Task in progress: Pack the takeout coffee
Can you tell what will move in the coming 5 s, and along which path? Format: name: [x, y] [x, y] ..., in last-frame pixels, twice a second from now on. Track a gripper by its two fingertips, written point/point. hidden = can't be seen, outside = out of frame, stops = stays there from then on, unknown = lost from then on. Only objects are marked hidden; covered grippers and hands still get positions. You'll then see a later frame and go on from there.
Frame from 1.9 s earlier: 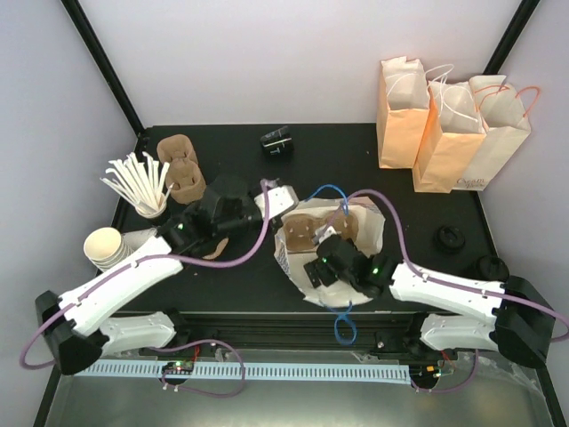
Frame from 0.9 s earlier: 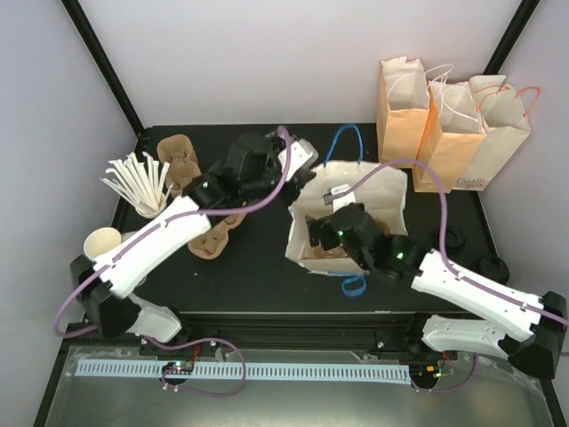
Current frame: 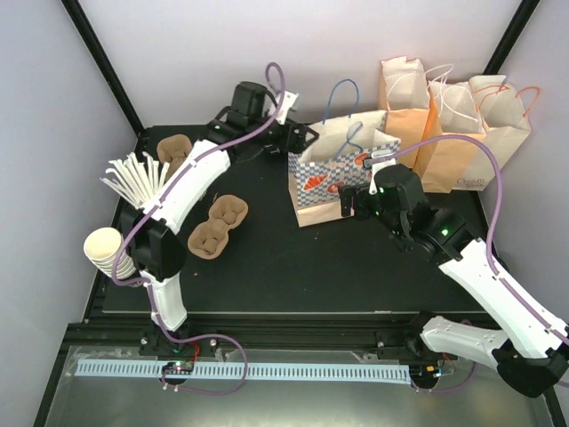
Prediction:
black coffee cup: hidden [277, 141] [277, 141] [277, 141] [277, 141] [280, 143] [280, 148] [279, 153] [269, 155] [265, 191] [281, 214]
black coffee cup: hidden [276, 141] [276, 141] [276, 141] [276, 141] [279, 143] [279, 147] [279, 151] [269, 153] [265, 189] [282, 211]
black coffee cup: hidden [274, 142] [274, 142] [274, 142] [274, 142] [278, 143] [278, 146] [278, 150] [269, 152] [266, 187] [284, 209]
robot's left gripper: [294, 125]/[317, 137] [233, 106]/[263, 109] [250, 115]/[275, 114] [265, 118]/[283, 110] [266, 138]/[285, 131] [273, 140]/[294, 141] [275, 146]/[297, 152] [278, 151]/[294, 156] [259, 156]/[276, 158] [242, 190]/[259, 194] [267, 212]/[278, 232]
robot's right gripper: [340, 186]/[379, 179] [343, 172]/[384, 164] [334, 178]/[373, 169] [326, 177]/[364, 168] [324, 178]/[361, 170] [324, 179]/[361, 171] [325, 180]/[362, 173] [324, 182]/[361, 175] [311, 186]/[345, 177] [294, 184]/[323, 176] [307, 184]/[329, 185]

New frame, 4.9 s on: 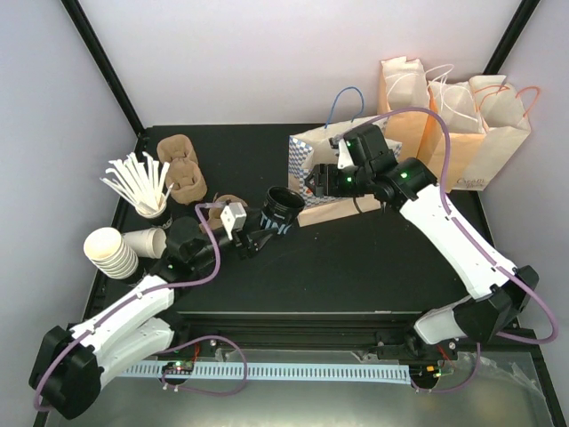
black coffee cup: [280, 213] [288, 222] [293, 226] [312, 233] [312, 242] [311, 248] [312, 246] [309, 247] stops
black coffee cup: [281, 210] [290, 220] [295, 223] [313, 231] [312, 240] [311, 247] [312, 244] [309, 240] [312, 228] [308, 220] [277, 237]
black coffee cup: [283, 207] [291, 217] [297, 221] [314, 228] [313, 237] [311, 244] [311, 241] [309, 237] [312, 225] [308, 217] [277, 235]
robot's left gripper: [266, 209]/[277, 229] [274, 218]/[283, 240] [278, 222]/[287, 245] [270, 213]/[290, 238] [274, 233]/[295, 244] [276, 236]/[297, 247] [277, 233]/[298, 244] [273, 231]/[296, 240] [271, 231]/[292, 238] [264, 229]/[286, 234] [197, 214]/[228, 208]
robot's right gripper: [307, 182]/[329, 183] [302, 205]/[315, 206] [309, 215]/[310, 215] [328, 224]/[330, 224] [322, 237]/[327, 235] [325, 236]/[329, 235] [327, 234]/[328, 233] [326, 229]/[327, 228] [328, 222]/[329, 221] [330, 206]/[331, 206] [284, 224]/[284, 224]

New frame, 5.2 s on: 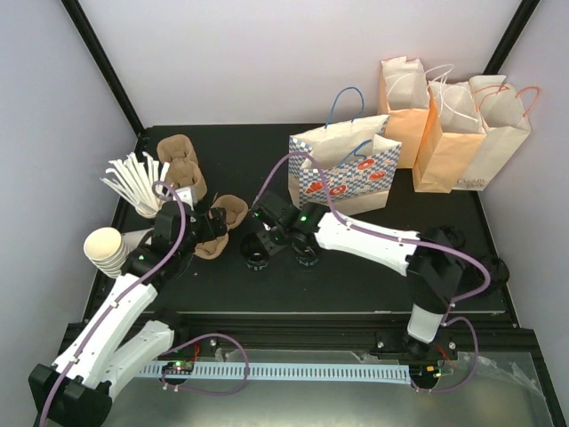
black coffee cup: [255, 252] [256, 250] [256, 251] [256, 251] [257, 251] [257, 251] [257, 250] [257, 242] [260, 238] [265, 238] [267, 238]
black coffee cup: [254, 249] [255, 247] [255, 248] [255, 248] [256, 248] [256, 248] [256, 247] [256, 240] [260, 236] [263, 234] [264, 231]
robot's left gripper: [193, 218]/[224, 210] [202, 225]/[232, 219] [203, 224]/[234, 220] [203, 224]/[233, 220] [203, 223]/[233, 219] [203, 223]/[233, 219] [204, 223]/[234, 220] [203, 224]/[234, 221] [205, 225]/[235, 222] [206, 225]/[236, 222] [210, 227]/[239, 224]
robot's right gripper: [268, 236]/[269, 236] [266, 235]/[268, 234] [265, 236]/[271, 232] [267, 237]/[269, 236] [267, 237]/[271, 235] [268, 236]/[270, 235] [268, 236]/[269, 235] [269, 228]/[269, 227] [278, 227]/[278, 226] stops

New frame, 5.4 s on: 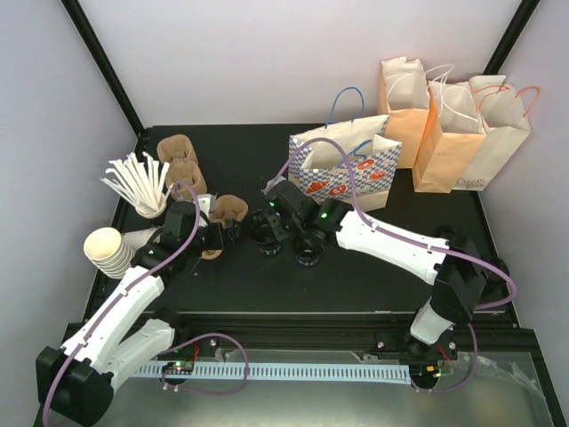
black coffee cup: [264, 228] [304, 214] [308, 223] [288, 213] [276, 207] [258, 208] [211, 214] [174, 227] [166, 234] [171, 233] [172, 237]
robot's left gripper: [212, 227]/[241, 224] [223, 226]/[249, 226] [239, 213]/[264, 216] [242, 199]/[265, 205] [246, 206]/[266, 209] [260, 205]/[263, 206] [205, 206]/[206, 206] [159, 237]/[160, 236] [155, 252]/[156, 251] [163, 243]/[164, 241] [157, 251]/[158, 250]
robot's right gripper: [277, 215]/[277, 215] [304, 198]/[304, 198] [324, 213]/[324, 213] [298, 198]/[298, 198] [293, 194]/[293, 194] [289, 196]/[291, 196] [290, 208]/[313, 196] stops

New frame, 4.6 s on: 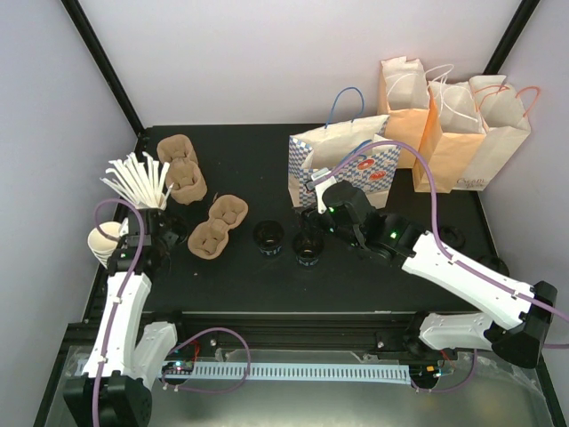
black coffee cup: [172, 232] [171, 239] [173, 247] [182, 257] [190, 265] stops
robot's left gripper: [163, 244]/[164, 242] [154, 251]/[155, 249] [161, 259]/[162, 257] [173, 278]/[175, 275] [170, 284]/[180, 268] [185, 236]/[208, 221] [236, 212]/[265, 215] [244, 210]/[271, 217] [245, 209]/[271, 218] [243, 205]/[271, 215] [242, 204]/[270, 214]
robot's right gripper: [293, 209]/[316, 198] [293, 210]/[316, 198] [292, 210]/[315, 199] [293, 211]/[316, 200] [295, 211]/[317, 200] [314, 203]/[336, 196] [388, 213]/[419, 225] [436, 218]/[461, 242] [443, 225]/[464, 248] [442, 226]/[460, 247] [448, 221]/[464, 241]

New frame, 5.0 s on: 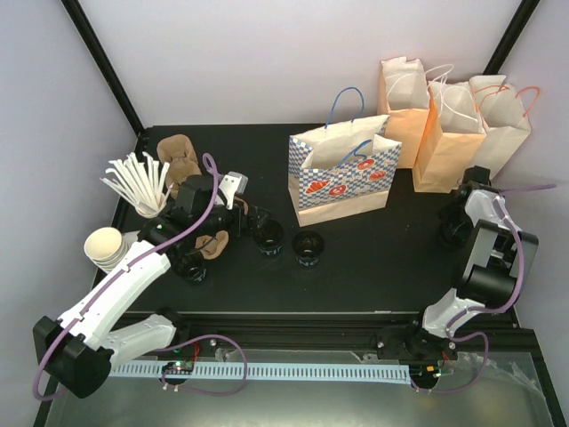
black plastic lid: [453, 234] [434, 238] [372, 235] [318, 236] [307, 242] [307, 242] [307, 243] stops
robot's left gripper: [242, 204]/[270, 214] [243, 205]/[271, 214] [242, 207]/[270, 216] [248, 215]/[274, 222] [261, 216]/[282, 223] [265, 219]/[285, 225] [266, 222]/[285, 227] [273, 232]/[289, 237] [288, 235]/[300, 238] [296, 230]/[303, 231] [296, 231]/[300, 231]
robot's right gripper: [447, 222]/[463, 242] [441, 217]/[459, 237] [362, 236]/[388, 243] [312, 239]/[338, 231] [305, 245]/[329, 233] [300, 247]/[323, 234] [294, 248]/[316, 235] [298, 251]/[320, 237] [306, 256]/[328, 242] [303, 253]/[325, 239] [300, 249]/[322, 236]

